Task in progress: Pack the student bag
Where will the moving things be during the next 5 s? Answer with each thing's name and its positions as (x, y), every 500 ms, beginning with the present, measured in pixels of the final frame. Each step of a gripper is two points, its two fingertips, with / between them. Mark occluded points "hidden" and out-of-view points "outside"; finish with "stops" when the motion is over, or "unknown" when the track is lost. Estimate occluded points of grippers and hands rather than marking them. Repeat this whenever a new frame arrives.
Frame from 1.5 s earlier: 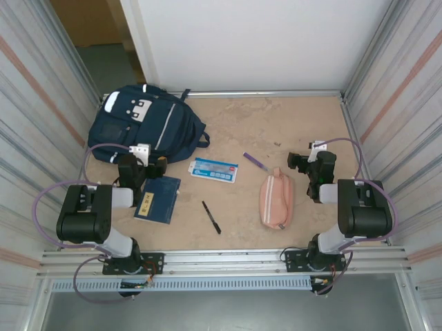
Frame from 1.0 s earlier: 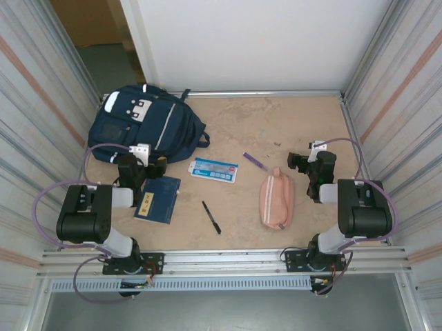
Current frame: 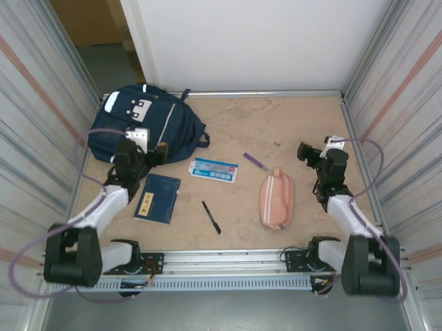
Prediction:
navy backpack: (146, 126) (146, 126) (146, 126) (152, 126) (163, 126) (174, 126) (178, 126) (178, 126) (182, 126) (185, 127) (186, 128)
blue and white stationery packet: (213, 170) (213, 170) (213, 170) (213, 170) (213, 170) (213, 170) (221, 175) (233, 183) (240, 190) (238, 201) (235, 212)
left gripper: (165, 160)/(167, 146) (178, 152)/(181, 141) (192, 143)/(195, 136) (200, 139)/(203, 134) (206, 137)/(209, 133) (212, 135)/(214, 133) (214, 135)/(216, 133) (215, 135)/(217, 133) (220, 137)/(222, 135) (223, 138)/(225, 136) (224, 139)/(226, 136)
right gripper: (298, 157)/(301, 143) (279, 172)/(280, 159) (260, 188)/(259, 174) (247, 191)/(246, 178) (238, 186)/(237, 174) (229, 181)/(229, 171) (228, 187)/(229, 177) (232, 200)/(235, 190) (235, 204)/(236, 193) (234, 209)/(232, 199) (234, 208)/(232, 198)

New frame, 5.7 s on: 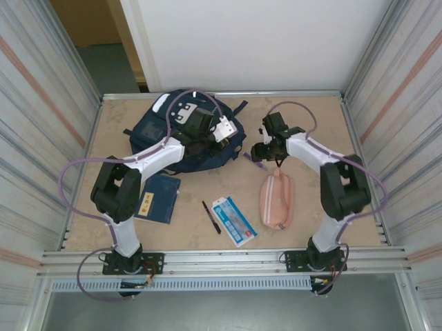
navy backpack: (187, 133) (189, 134) (200, 136) (219, 142) (221, 142) (218, 141) stops
purple highlighter pen: (257, 163) (259, 162) hidden hidden hidden (345, 168) hidden hidden hidden hidden hidden
pink pencil case: (276, 200) (276, 200) (280, 201) (286, 207) stops
left gripper: (222, 148)/(224, 146) (224, 148)/(226, 146) (236, 150)/(238, 148) (247, 168)/(248, 166) (242, 175)/(243, 173) (233, 177)/(234, 175) (230, 179)/(230, 177) (228, 181)/(229, 179) (225, 181)/(226, 179) (223, 181)/(225, 178) (217, 179)/(223, 171)
right gripper: (253, 160)/(252, 148) (256, 163)/(254, 155) (280, 166)/(280, 160) (297, 175)/(298, 170) (312, 170)/(313, 165) (328, 162)/(330, 157) (337, 163)/(339, 158) (333, 166)/(336, 161) (322, 170)/(324, 165) (311, 176)/(311, 170) (301, 170)/(302, 159)

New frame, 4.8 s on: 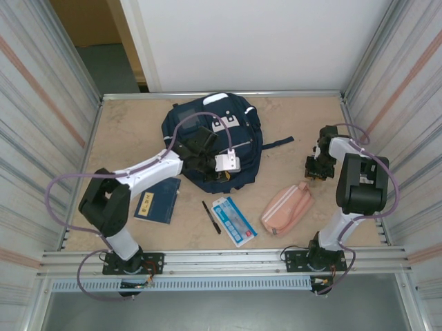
left gripper: (224, 181)/(229, 175) (207, 174)/(213, 165) (206, 174)/(208, 163) (205, 170)/(205, 161) (200, 149)/(200, 143) (203, 149)/(202, 138) (216, 164)/(216, 152) (227, 164)/(229, 153) (237, 163)/(243, 154) (236, 160)/(239, 156) (230, 156)/(233, 153)
right gripper: (307, 177)/(307, 168) (293, 160)/(294, 147) (278, 152)/(270, 140) (267, 154)/(255, 144) (254, 164)/(243, 154) (245, 168)/(234, 159) (260, 157)/(252, 148) (263, 160)/(255, 152) (266, 163)/(258, 155) (261, 166)/(254, 160) (253, 169)/(249, 162)

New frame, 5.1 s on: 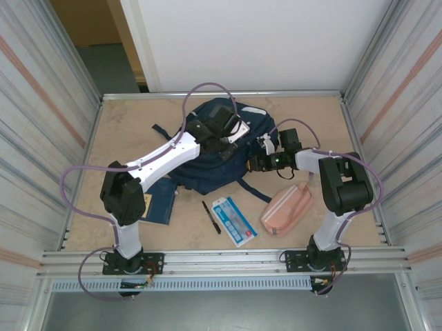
navy backpack: (220, 145) (220, 145) (220, 144) (221, 143) (224, 143) (226, 143) (227, 144) (227, 146) (227, 146) (229, 145) (231, 143)
left gripper: (229, 155)/(231, 152) (229, 155)/(231, 152) (228, 152)/(230, 149) (227, 149)/(229, 146) (227, 146)/(229, 143) (226, 144)/(228, 142) (225, 146)/(227, 143) (224, 148)/(226, 146) (226, 149)/(228, 146) (232, 147)/(234, 144) (239, 145)/(241, 142)
right gripper: (251, 170)/(248, 163) (249, 172)/(246, 165) (249, 178)/(245, 170) (252, 184)/(247, 175) (255, 185)/(251, 175) (257, 182)/(252, 171) (258, 183)/(252, 172) (258, 183)/(254, 173) (257, 182)/(252, 172) (249, 190)/(242, 179) (238, 194)/(230, 184)

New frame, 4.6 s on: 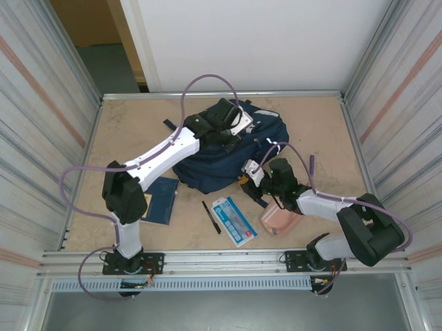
navy backpack: (229, 145) (232, 143) (234, 140) (236, 139) (236, 139) (237, 140) (237, 140) (237, 138) (234, 138) (232, 138) (239, 138)
left gripper: (233, 147)/(235, 144) (240, 144)/(242, 141) (246, 141)/(248, 139) (246, 138)/(247, 135) (247, 136)/(248, 133) (247, 138)/(249, 132) (238, 155)/(241, 142) (228, 177)/(230, 164) (233, 181)/(234, 171) (231, 181)/(232, 174) (228, 182)/(229, 173)
right gripper: (248, 192)/(240, 180) (236, 195)/(228, 185) (228, 198)/(221, 188) (239, 192)/(233, 181) (249, 175)/(240, 163) (251, 176)/(236, 161) (249, 172)/(237, 161) (244, 168)/(235, 160) (243, 170)/(234, 161) (244, 171)/(235, 163) (258, 169)/(250, 161)

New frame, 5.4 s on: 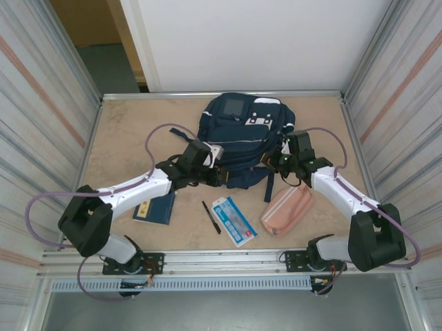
navy backpack: (244, 138) (237, 141) (237, 143) (237, 143) (241, 144) (248, 146) stops
left gripper: (225, 183)/(227, 172) (245, 188)/(247, 177) (239, 186)/(239, 179) (236, 186)/(236, 176) (234, 188)/(235, 177) (235, 190)/(237, 180) (241, 195)/(245, 184) (215, 186)/(219, 173) (228, 189)/(231, 177) (241, 193)/(244, 182) (238, 192)/(242, 182)
right gripper: (269, 168)/(262, 159) (254, 174)/(245, 165) (253, 173)/(244, 165) (253, 174)/(244, 166) (257, 180)/(245, 167) (263, 189)/(246, 168) (261, 193)/(246, 173) (262, 189)/(254, 178) (261, 186)/(254, 178) stops

